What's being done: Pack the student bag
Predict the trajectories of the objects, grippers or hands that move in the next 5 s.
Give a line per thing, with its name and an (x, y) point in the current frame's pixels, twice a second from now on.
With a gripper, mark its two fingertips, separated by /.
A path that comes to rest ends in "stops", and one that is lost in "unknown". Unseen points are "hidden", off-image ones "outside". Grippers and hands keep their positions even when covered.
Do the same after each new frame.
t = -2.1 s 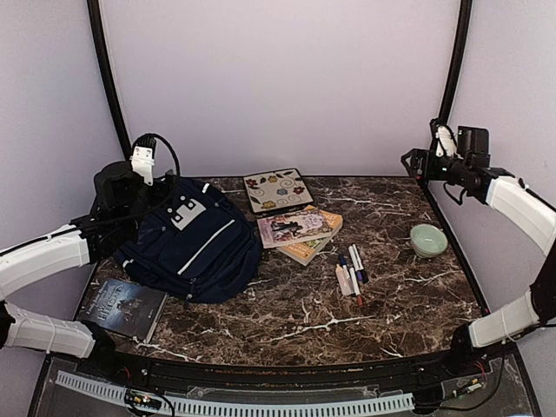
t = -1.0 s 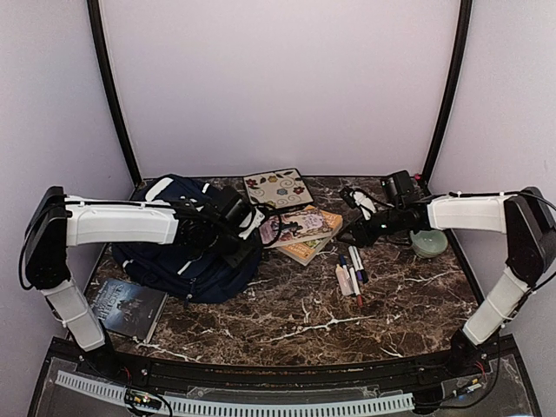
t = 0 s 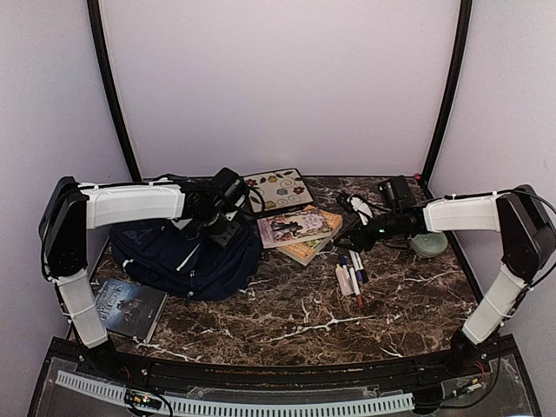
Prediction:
navy blue backpack: (187, 238) (187, 238) (187, 238) (194, 244) (213, 255) (219, 258) stops
pink Taming of the Shrew book: (295, 228) (295, 228) (295, 228) (296, 228) (309, 228) (317, 229) stops
robot's left gripper: (215, 226)/(230, 238) (223, 209)/(240, 220) (218, 236)/(230, 246) (228, 249)/(228, 250) (251, 274)/(253, 277) (258, 270)/(265, 284) (274, 269)/(286, 284) (309, 226)/(325, 236) (303, 232)/(315, 238) (309, 242)/(319, 247) (310, 242)/(320, 247)
robot's right gripper: (335, 243)/(341, 235) (335, 245)/(341, 237) (336, 244)/(342, 236) (306, 217)/(311, 212) (311, 229)/(317, 224) (332, 244)/(338, 236) (349, 216)/(362, 210) (345, 224)/(363, 229) (342, 220)/(356, 230) (338, 212)/(347, 224) (339, 211)/(344, 221)

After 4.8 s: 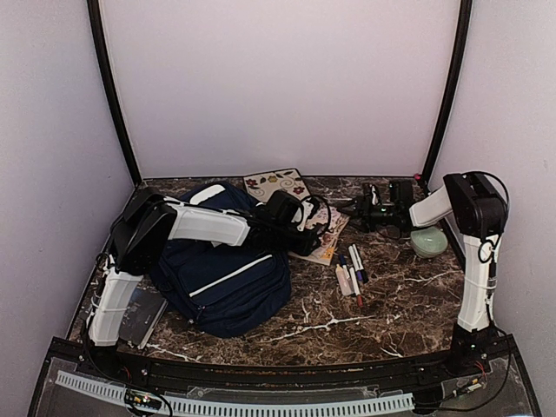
pink Taming of the Shrew book: (319, 229) (317, 229) (319, 228) (348, 197) (337, 214) (330, 226) (324, 228) (315, 222) (309, 214) (305, 209) (307, 214)
robot's left gripper: (309, 242)/(320, 247) (310, 242)/(320, 246) (310, 241)/(322, 247) (280, 225)/(301, 236) (267, 231)/(285, 246) (299, 234)/(307, 242) (314, 234)/(314, 234) (303, 226)/(303, 226) (296, 216)/(296, 216) stops
robot's right gripper: (338, 208)/(344, 219) (341, 212)/(343, 218) (346, 215)/(347, 216) (371, 180)/(372, 181) (360, 189)/(360, 189) (350, 200)/(350, 199) (344, 199)/(345, 199) (341, 217)/(340, 210) (336, 244)/(327, 239) (334, 239)/(327, 234) (324, 237)/(320, 237)

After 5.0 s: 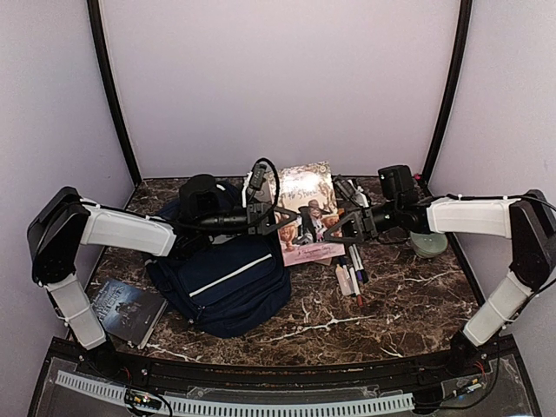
pink Taming of the Shrew book: (308, 214) (305, 215) (326, 188) (345, 195) (345, 205) (345, 205) (344, 206) (344, 206) (343, 200) (337, 188) (314, 241)
robot's left gripper: (294, 217)/(295, 217) (292, 217)/(293, 217) (263, 220)/(273, 222) (251, 263)/(262, 273) (270, 276)/(280, 285) (273, 277)/(281, 285) (277, 284)/(282, 290) (276, 285)/(283, 294) (276, 280)/(277, 281) (265, 216)/(266, 217) (252, 201)/(253, 202)
robot's right gripper: (324, 237)/(320, 237) (322, 234)/(322, 234) (341, 207)/(341, 207) (361, 214)/(362, 213) (362, 225)/(363, 224) (362, 225)/(362, 224) (361, 225)/(362, 225) (362, 225)/(362, 225) (361, 220)/(361, 219) (355, 206)/(355, 206) (333, 258)/(333, 259)

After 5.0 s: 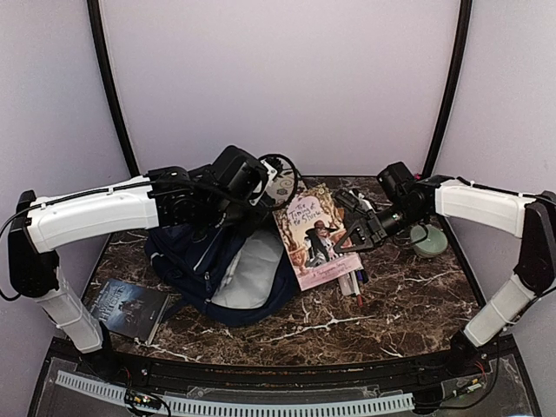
navy blue backpack: (222, 249) (222, 247) (224, 248) (225, 249) (228, 252) (228, 254) (227, 256) stops
pink Taming of the Shrew book: (316, 236) (292, 281) (253, 265) (233, 253) (234, 253) (233, 255) (232, 257) (230, 260) (224, 260) (219, 252) (218, 252)
robot's left gripper: (254, 204)/(255, 205) (253, 196)/(254, 197) (249, 197)/(250, 197) (247, 203)/(248, 204) (249, 205)/(250, 206) (240, 200)/(241, 201) (242, 207)/(244, 208) stops
robot's right gripper: (335, 250)/(335, 251) (312, 289)/(312, 290) (263, 269)/(264, 270) (243, 260)/(244, 261) (247, 262)/(259, 269) (274, 268)/(282, 264) (279, 284)/(279, 273) (260, 287)/(258, 266) (250, 292)/(246, 269) (248, 259)/(250, 246) (250, 262)/(253, 245)

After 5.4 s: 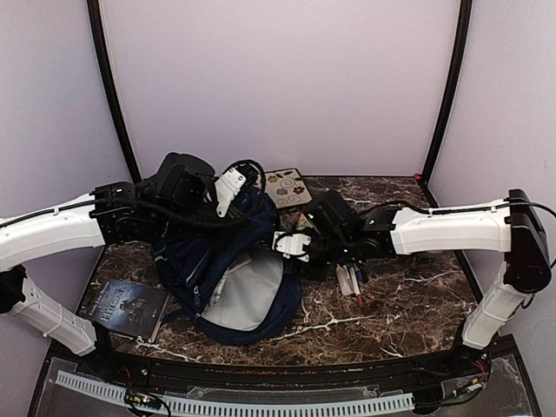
orange Treehouse book: (315, 235) (315, 235) (315, 235) (315, 235) (315, 235) (315, 235) (316, 235) (316, 235) (315, 236) (299, 248) (287, 251)
robot's left gripper: (246, 220)/(247, 221) (264, 284)/(265, 285) (271, 270)/(280, 286) (307, 227)/(329, 238) (297, 220)/(318, 223) (290, 223)/(311, 223) (296, 232)/(312, 229) (298, 232)/(310, 228) (299, 228)/(311, 225) (307, 219)/(322, 217) (265, 242)/(283, 240)
robot's right gripper: (286, 272)/(289, 253) (351, 224)/(361, 215) (355, 211)/(364, 208) (346, 226)/(355, 226) (341, 232)/(350, 234) (334, 233)/(343, 236) (335, 234)/(340, 236) (336, 234)/(339, 236) (334, 234)/(337, 236) (311, 249)/(314, 250) (302, 256)/(306, 258)

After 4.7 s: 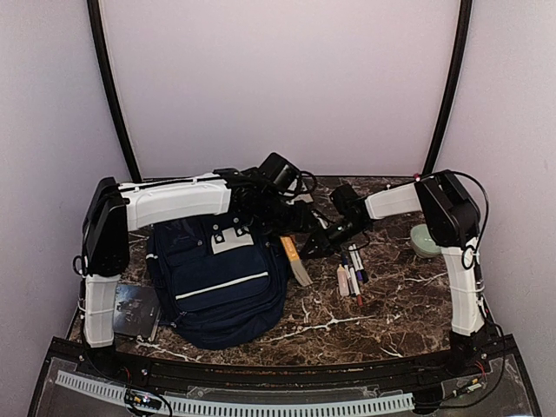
orange Treehouse book: (294, 253) (283, 250) (283, 250) (284, 248) (290, 210) (298, 183) (301, 180) (301, 182) (296, 204) (293, 215) (293, 220)
robot's left gripper: (297, 231)/(313, 229) (254, 235)/(275, 231) (259, 253)/(277, 246) (269, 254)/(276, 252) (272, 226)/(278, 224) (278, 192)/(281, 191) (281, 198)/(282, 198) (279, 201)/(281, 201) (283, 196)/(288, 198) (284, 206)/(285, 206) (283, 209)/(285, 209)
robot's right gripper: (301, 256)/(304, 257) (302, 256)/(306, 258) (302, 256)/(306, 258) (302, 256)/(306, 258) (332, 218)/(339, 218) (329, 183)/(332, 181) (312, 190)/(307, 192) (317, 198)/(314, 198) (312, 217)/(310, 218) (312, 227)/(310, 228) (311, 233)/(309, 234)

